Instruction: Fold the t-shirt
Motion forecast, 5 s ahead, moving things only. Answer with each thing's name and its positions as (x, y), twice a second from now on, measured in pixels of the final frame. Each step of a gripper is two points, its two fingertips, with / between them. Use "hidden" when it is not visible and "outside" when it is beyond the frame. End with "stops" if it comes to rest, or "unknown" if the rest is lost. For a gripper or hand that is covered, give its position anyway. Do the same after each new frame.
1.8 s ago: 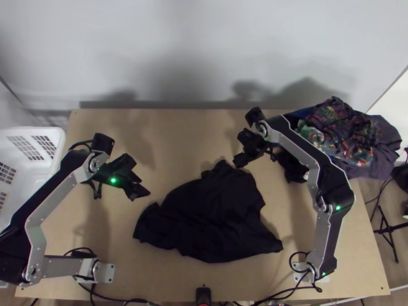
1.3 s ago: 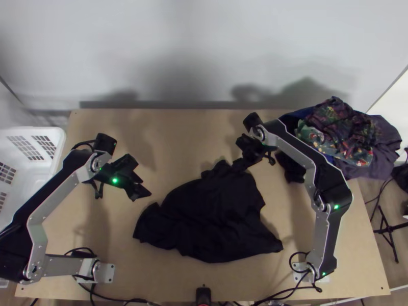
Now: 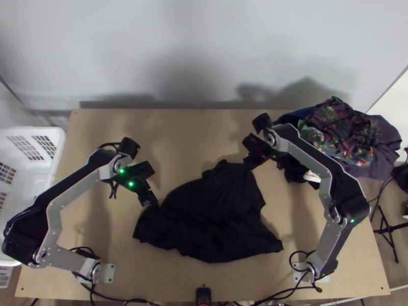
black t-shirt: (212, 217) (212, 217) (212, 217) (212, 216) (214, 185) (204, 187) (194, 189) (190, 190) stops
robot's left gripper: (149, 190)/(157, 205) (146, 196)/(153, 212) (151, 209)/(155, 221) (149, 202)/(150, 203) (129, 162)/(130, 163) (103, 160)/(104, 161) (119, 207)/(122, 210) (126, 207)/(138, 225) (134, 204)/(140, 225) (139, 202)/(141, 223) (140, 207)/(140, 226)
robot's right gripper: (244, 169)/(244, 169) (247, 170)/(247, 170) (245, 170)/(245, 170) (246, 163)/(246, 163) (264, 131)/(264, 131) (282, 137)/(282, 137) (263, 192)/(263, 192) (262, 206)/(262, 206) (260, 206)/(260, 206) stops

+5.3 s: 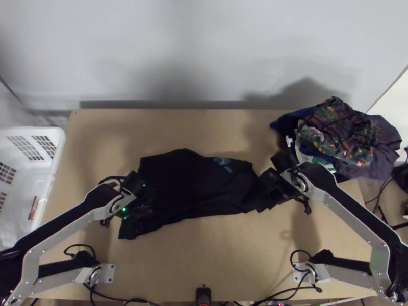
black t-shirt: (190, 190) (190, 189) (192, 185) (190, 174) (193, 176) (201, 196) (201, 195) (199, 189) (197, 182) (199, 179) (201, 178)
robot's left gripper: (140, 211)/(140, 228) (142, 215)/(142, 224) (137, 210)/(137, 211) (119, 175)/(119, 175) (83, 143)/(83, 143) (85, 170)/(85, 170) (126, 186)/(126, 186) (143, 154)/(143, 155) (137, 131)/(149, 138) (136, 146)/(147, 159) (143, 164)/(151, 179)
robot's right gripper: (258, 205)/(258, 205) (258, 204)/(258, 204) (258, 199)/(258, 199) (269, 177)/(269, 177) (298, 153)/(298, 153) (317, 167)/(317, 167) (278, 170)/(278, 170) (262, 136)/(262, 136) (257, 119)/(257, 119) (259, 119)/(259, 119) (265, 120)/(278, 119)

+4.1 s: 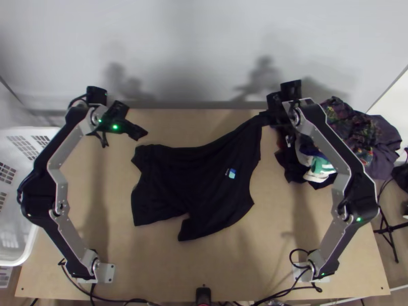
black t-shirt: (197, 180) (199, 179) (202, 177) stops
robot's left gripper: (134, 128)/(148, 135) (137, 150)/(148, 163) (143, 168)/(150, 185) (141, 199)/(141, 221) (148, 204)/(148, 228) (148, 204)/(150, 227) (149, 201)/(152, 223) (154, 204)/(157, 225) (156, 207)/(158, 229) (155, 206)/(157, 226) (151, 206)/(154, 221)
robot's right gripper: (256, 118)/(256, 118) (264, 117)/(264, 117) (262, 126)/(280, 125) (259, 176)/(276, 166) (258, 220)/(271, 204) (254, 216)/(266, 201) (251, 209)/(262, 196) (250, 207)/(261, 194) (249, 203)/(259, 192) (249, 200)/(258, 190) (250, 197)/(255, 191)

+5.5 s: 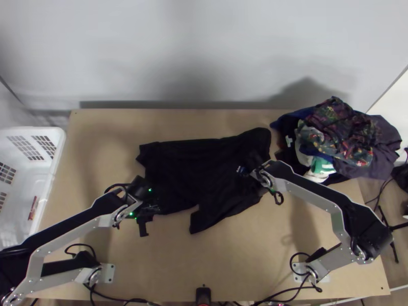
black t-shirt: (204, 176) (203, 177) (196, 197) (192, 205) (198, 178) (194, 168) (197, 157) (197, 160) (198, 164) stops
robot's left gripper: (153, 212)/(153, 215) (149, 206)/(149, 206) (121, 202)/(121, 202) (109, 186)/(109, 186) (109, 166)/(109, 166) (119, 144)/(119, 144) (129, 134)/(129, 134) (132, 139)/(132, 139) (128, 145)/(128, 145) (140, 171)/(140, 172) (123, 161)/(135, 177)
robot's right gripper: (251, 195)/(253, 193) (253, 194)/(253, 193) (266, 191)/(266, 191) (295, 148)/(295, 148) (272, 140)/(272, 140) (256, 129)/(256, 129) (254, 112)/(254, 112) (253, 122)/(253, 122) (261, 127)/(261, 127) (260, 141)/(260, 141) (255, 141)/(270, 139)

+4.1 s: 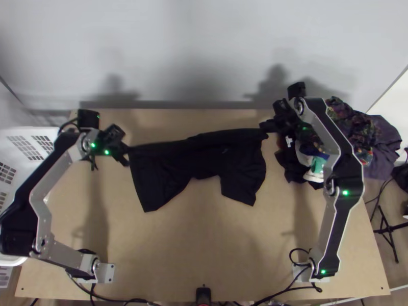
black t-shirt: (198, 164) (198, 165) (198, 166) (198, 166) (198, 166) (198, 166) (198, 166) (198, 166) (200, 165) (202, 169) (204, 176)
robot's left gripper: (131, 151)/(131, 151) (137, 171)/(141, 178) (122, 161)/(134, 178) (142, 192)/(149, 213) (146, 198)/(152, 219) (149, 195)/(154, 216) (149, 200)/(152, 213) (150, 205)/(150, 208) (145, 198)/(145, 198) (130, 197)/(130, 197) (116, 194)/(116, 194)
robot's right gripper: (262, 131)/(263, 131) (257, 143)/(261, 142) (256, 141)/(271, 138) (250, 162)/(266, 157) (249, 167)/(265, 164) (251, 166)/(266, 164) (252, 169)/(260, 167) (255, 167)/(255, 167) (257, 166)/(257, 166) (268, 179)/(268, 179) (274, 190)/(274, 190)

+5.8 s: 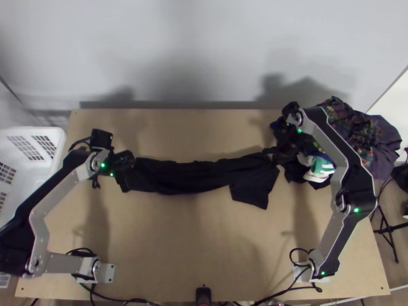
black t-shirt: (207, 176) (209, 174) (210, 173) (210, 173) (210, 173) (210, 173) (210, 173) (210, 173) (210, 173) (207, 172) (193, 174)
robot's left gripper: (133, 173)/(133, 173) (124, 169)/(124, 169) (125, 160)/(133, 172) (97, 145)/(111, 160) (117, 164)/(129, 183) (136, 176)/(140, 198) (140, 177)/(142, 198) (138, 173)/(141, 193) (138, 170)/(142, 188) (140, 175)/(140, 176) (116, 175)/(117, 176)
robot's right gripper: (273, 166)/(273, 166) (273, 162)/(274, 162) (262, 158)/(269, 157) (265, 145)/(283, 143) (255, 162)/(273, 156) (255, 165)/(273, 159) stops

